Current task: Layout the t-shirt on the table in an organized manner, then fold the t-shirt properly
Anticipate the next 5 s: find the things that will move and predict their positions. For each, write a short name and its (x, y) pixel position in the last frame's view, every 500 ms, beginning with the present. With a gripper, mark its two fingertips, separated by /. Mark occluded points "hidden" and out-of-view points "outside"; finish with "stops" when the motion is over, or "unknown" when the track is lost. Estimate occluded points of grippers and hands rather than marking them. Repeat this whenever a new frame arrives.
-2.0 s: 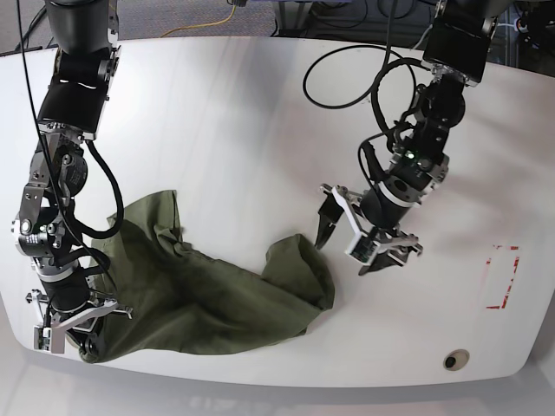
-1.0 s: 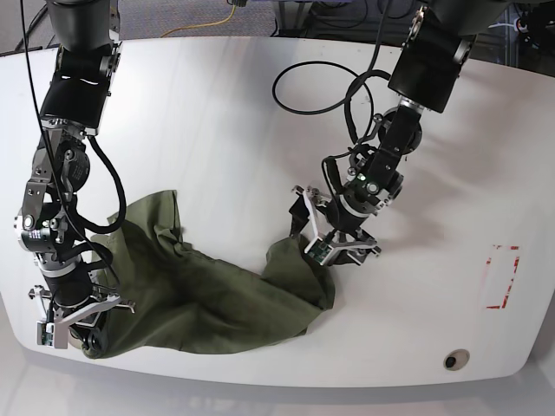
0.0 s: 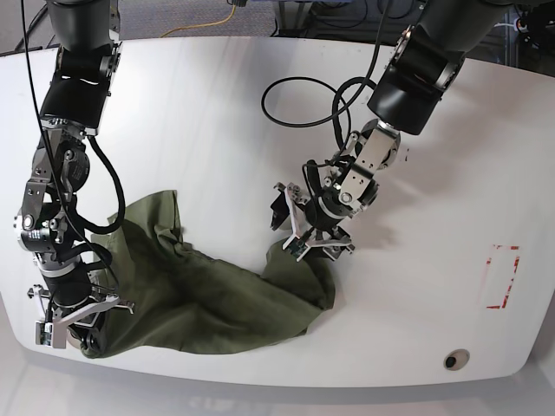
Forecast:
olive green t-shirt: (201, 293) (201, 293) (201, 293) (201, 293) (204, 292) (206, 290) (210, 287) (215, 282) (226, 273) (243, 267) (266, 273)
robot's left gripper: (305, 257)/(278, 234) (303, 259)/(279, 239) (307, 255)/(306, 255) (310, 256)/(309, 255) (328, 256)/(328, 255) (336, 259)/(335, 259) (348, 263)/(348, 263) (368, 284)/(367, 284) (395, 308)/(394, 307) (447, 338)/(446, 338) (493, 361)/(491, 361)
robot's right gripper: (99, 352)/(97, 352) (102, 353)/(101, 352) (103, 352)/(101, 352) (104, 353)/(102, 352) (105, 353)/(103, 352) (109, 346)/(107, 346) (112, 337)/(110, 336) (116, 332)/(114, 331) (119, 329)/(117, 329) (120, 356)/(118, 355) (108, 383)/(106, 383)

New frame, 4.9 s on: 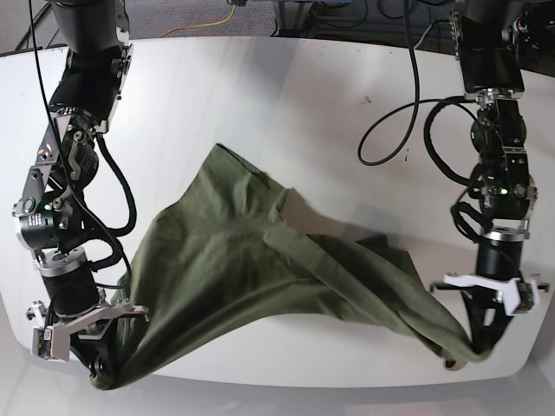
olive green t-shirt: (265, 269) (278, 299) (280, 329) (282, 360) (288, 311) (286, 257) (284, 244) (284, 241) (285, 236) (287, 223) (288, 213)
robot's left gripper: (484, 358)/(483, 358) (514, 388)/(513, 388) outside outside (507, 384)/(506, 384) (488, 311)/(487, 311) (468, 239)/(467, 239) (492, 210)/(491, 210) (491, 190)/(490, 190) (516, 178)/(516, 178) (519, 172)/(519, 172)
robot's right gripper: (110, 380)/(108, 380) (92, 399)/(90, 398) outside outside (94, 351)/(92, 351) (111, 278)/(109, 278) (132, 219)/(131, 219) (138, 182)/(137, 182) (139, 157)/(138, 157) (132, 133)/(131, 133) (125, 124)/(124, 124)

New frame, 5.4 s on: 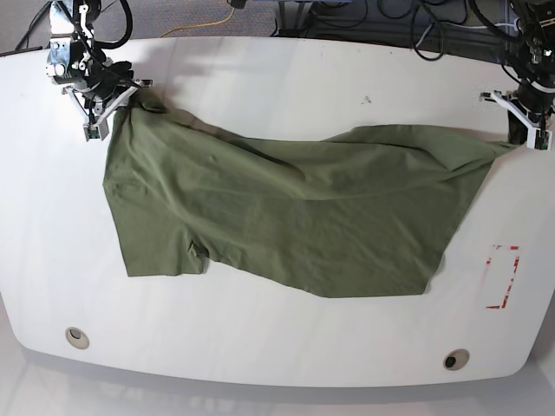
robot's left gripper: (517, 150)/(515, 150) (536, 150)/(494, 143) (544, 181)/(501, 176) outside/(513, 231) (528, 268)/(481, 265) (518, 271)/(470, 268) (517, 270)/(470, 266) (516, 267)/(469, 264) (515, 264)/(468, 261) stops
robot's right gripper: (131, 110)/(123, 109) (150, 111)/(111, 110) (130, 152)/(86, 149) (124, 190)/(79, 187) (119, 220)/(80, 213) (123, 219)/(85, 213) (113, 205)/(80, 194) (125, 202)/(95, 189) (134, 201)/(106, 188) (142, 205)/(119, 196) (127, 206)/(126, 206)

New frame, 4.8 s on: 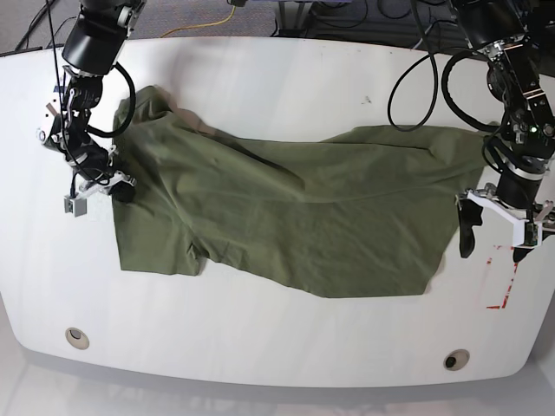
olive green t-shirt: (290, 205) (290, 205) (291, 205) (291, 205) (291, 205) (295, 206) (299, 208) (303, 211) (302, 224) (299, 254) (287, 295)
robot's left gripper: (515, 262)/(468, 258) (512, 261)/(467, 260) (501, 263)/(460, 271) (461, 272)/(423, 278) (445, 268)/(407, 274) (418, 274)/(378, 273) (407, 273)/(391, 274) (416, 275)/(415, 275) (453, 308)/(451, 308) (480, 356)/(478, 357) (502, 411)/(500, 411)
robot's right gripper: (129, 204)/(127, 203) (127, 202)/(126, 202) (131, 202)/(130, 202) (135, 202)/(134, 202) (135, 202)/(134, 202) (135, 202)/(134, 202) (135, 202)/(134, 202) (134, 205)/(134, 204) (106, 247)/(105, 247) (87, 279)/(87, 279) (61, 336)/(60, 336)

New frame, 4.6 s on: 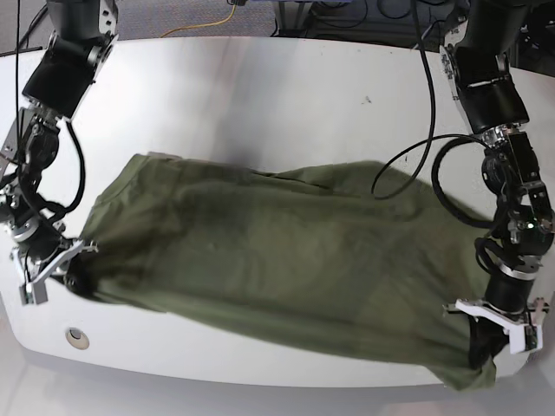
olive green t-shirt: (297, 262) (285, 303) (280, 339) (285, 361) (286, 373) (282, 362) (274, 342) (269, 327) (265, 314) (265, 301) (267, 297)
robot's left gripper: (484, 367)/(482, 367) outside outside outside outside outside outside outside outside outside (521, 402)/(518, 403)
robot's right gripper: (82, 289)/(81, 289) (53, 346)/(53, 346) (41, 394)/(40, 393) outside outside outside outside outside outside outside (7, 344)/(6, 344)

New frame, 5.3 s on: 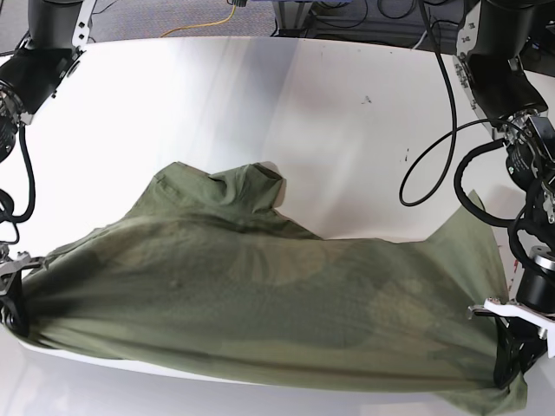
olive green t-shirt: (269, 295) (267, 282) (266, 270) (265, 257) (272, 241) (284, 229) (286, 199) (286, 200) (286, 256) (284, 312) (282, 358)
robot's left gripper: (512, 388)/(510, 389) (503, 367)/(500, 367) (489, 343)/(486, 343) (482, 331)/(479, 331) (497, 304)/(494, 304) (523, 277)/(521, 277) (517, 232)/(515, 231) (503, 195)/(501, 195) (523, 338)/(521, 338) outside outside
robot's right gripper: (19, 334)/(18, 334) (32, 313)/(31, 313) (34, 284)/(33, 284) (26, 283)/(25, 284) (36, 266)/(35, 266) (32, 250)/(31, 250) (40, 194)/(39, 193) (49, 164)/(48, 164) (41, 294)/(40, 294) (27, 385)/(26, 385) (15, 396)/(14, 396)

